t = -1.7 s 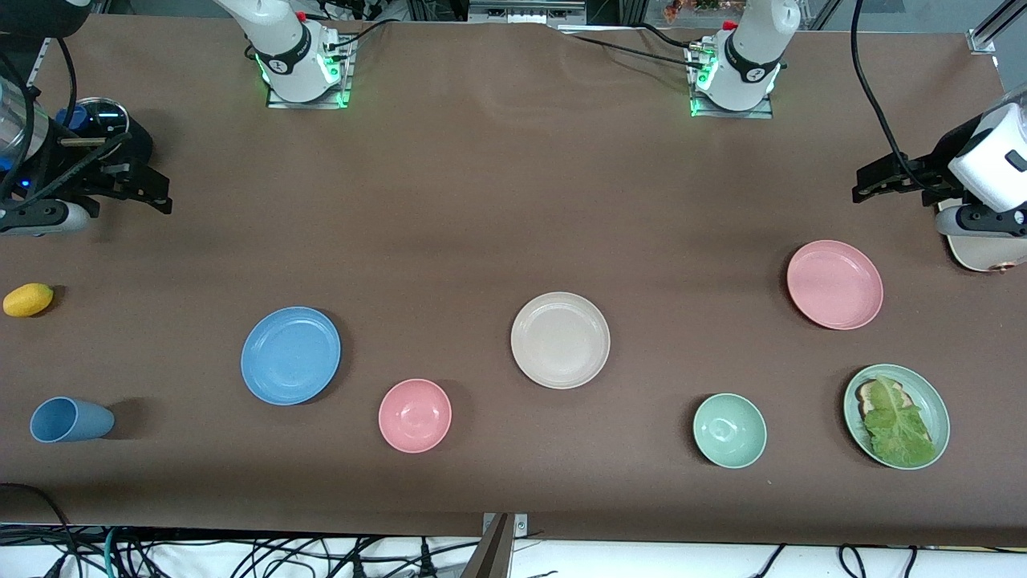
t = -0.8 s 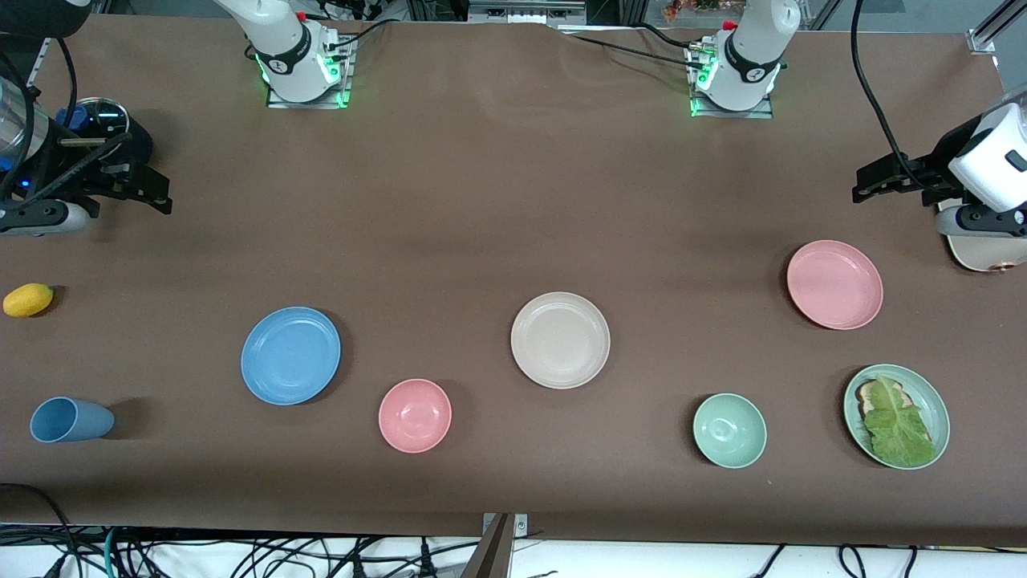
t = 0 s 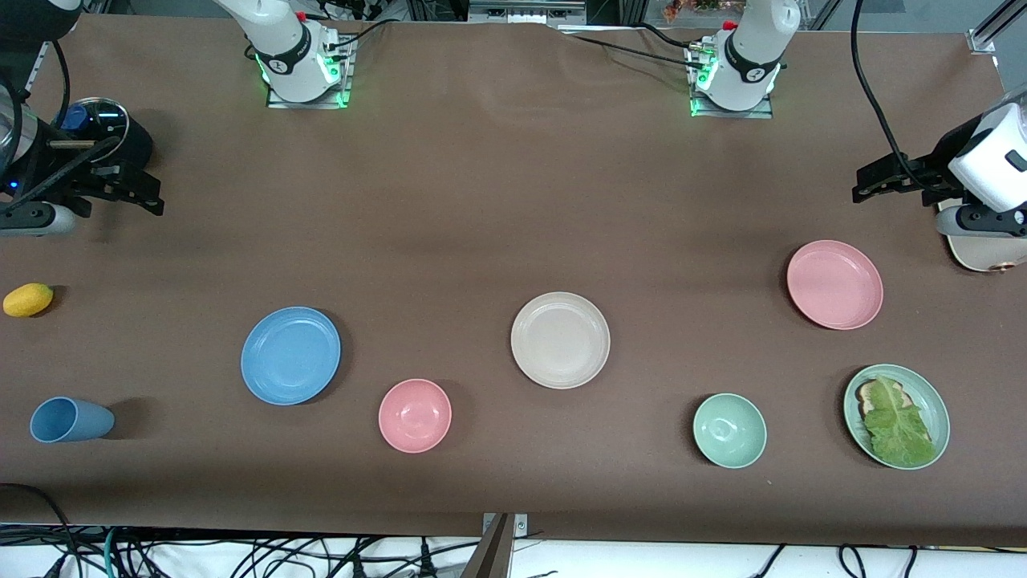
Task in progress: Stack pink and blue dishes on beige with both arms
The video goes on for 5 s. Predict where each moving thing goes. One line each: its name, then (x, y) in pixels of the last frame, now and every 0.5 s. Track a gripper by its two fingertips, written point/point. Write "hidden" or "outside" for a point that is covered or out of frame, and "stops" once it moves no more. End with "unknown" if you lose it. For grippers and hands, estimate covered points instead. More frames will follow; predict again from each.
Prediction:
robot's left gripper: (857, 195)/(920, 199) (857, 195)/(920, 199) (857, 195)/(920, 199) (850, 198)/(913, 202) (880, 226)/(937, 226) (925, 263)/(971, 271) (915, 278)/(943, 288) (893, 286)/(915, 294) (888, 284)/(906, 289) (876, 286)/(892, 288) (865, 288)/(880, 288)
robot's right gripper: (91, 211)/(158, 209) (92, 211)/(158, 209) (92, 211)/(158, 209) (92, 211)/(158, 209) (92, 211)/(159, 209) (92, 211)/(159, 209) (92, 212)/(158, 210) (85, 213)/(151, 213) (100, 230)/(163, 229) (122, 263)/(182, 261) (153, 313)/(206, 310)

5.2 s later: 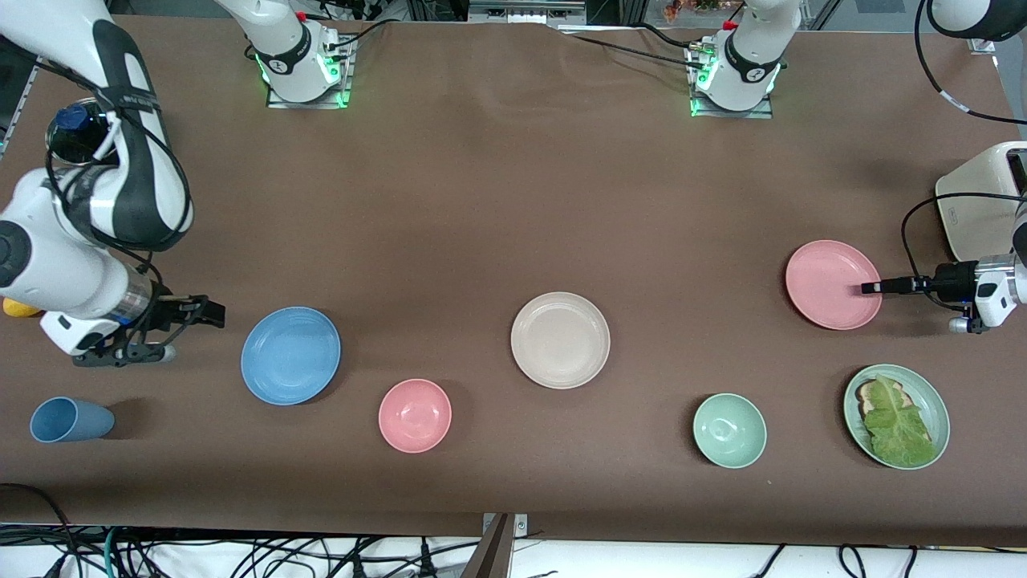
pink plate: (833, 284) (830, 285) (828, 285) (825, 286) (830, 291) (800, 296) (708, 300) (628, 306) (593, 315) (568, 317) (566, 327)
robot's left gripper: (863, 289)/(875, 289) (863, 290)/(870, 293) (863, 292)/(873, 296) (863, 294)/(867, 296) (863, 295)/(864, 295) (860, 305)/(861, 306) (743, 308)/(745, 309) (682, 309)/(684, 309) (638, 316)/(641, 317) (618, 319)/(621, 319) (612, 324)/(615, 324)
robot's right gripper: (169, 326)/(219, 323) (193, 347)/(239, 344) (207, 359)/(250, 356) (220, 362)/(256, 360) (228, 362)/(255, 361) (232, 360)/(256, 359) (234, 357)/(255, 356) (239, 356)/(251, 356) (242, 356)/(246, 356) (242, 355)/(245, 355) (250, 346)/(252, 346)

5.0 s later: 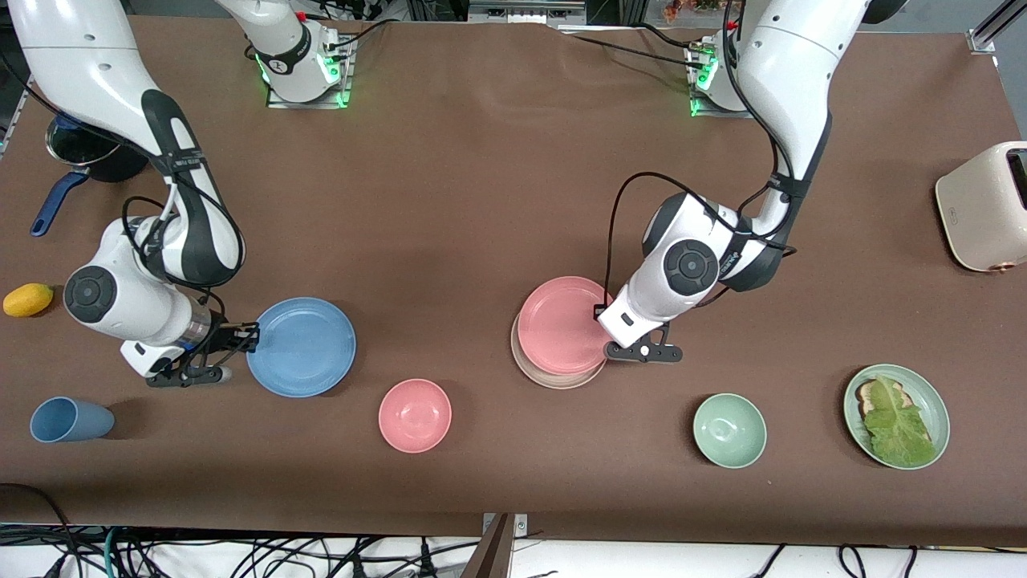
blue plate: (302, 347) (337, 341) (387, 329) (460, 310) (520, 299) (542, 309) (560, 320) (560, 331) stops
robot's left gripper: (613, 324)/(616, 324) (607, 329)/(614, 329) (595, 332)/(633, 335) (657, 327)/(706, 329) (755, 320)/(806, 327) (810, 304)/(862, 312) (848, 274)/(908, 281) (862, 233)/(925, 240) (857, 220)/(918, 227) (882, 219)/(945, 223) (883, 192)/(948, 193)
robot's right gripper: (248, 348)/(251, 347) (279, 341)/(282, 341) (326, 328)/(328, 328) (407, 297)/(410, 297) (477, 279)/(479, 279) (508, 294)/(510, 295) (515, 297)/(517, 297) (516, 308)/(518, 309) (507, 307)/(525, 315) (472, 307)/(511, 323) (373, 315)/(422, 326)

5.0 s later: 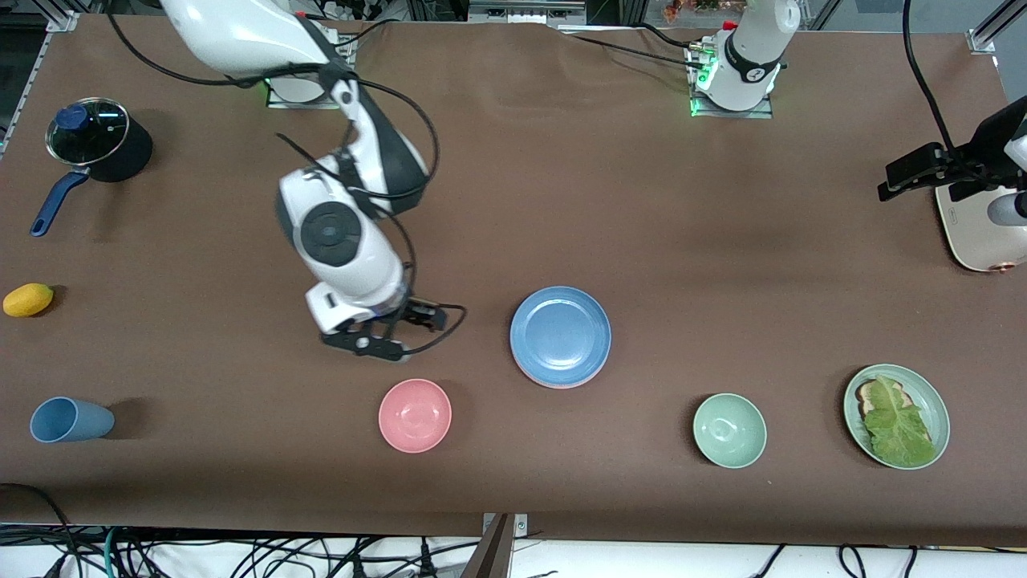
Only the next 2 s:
robot's right gripper: (385, 315)/(432, 327) (259, 295)/(314, 298) (165, 219)/(226, 219) (133, 192)/(197, 188) (126, 194)/(190, 191)

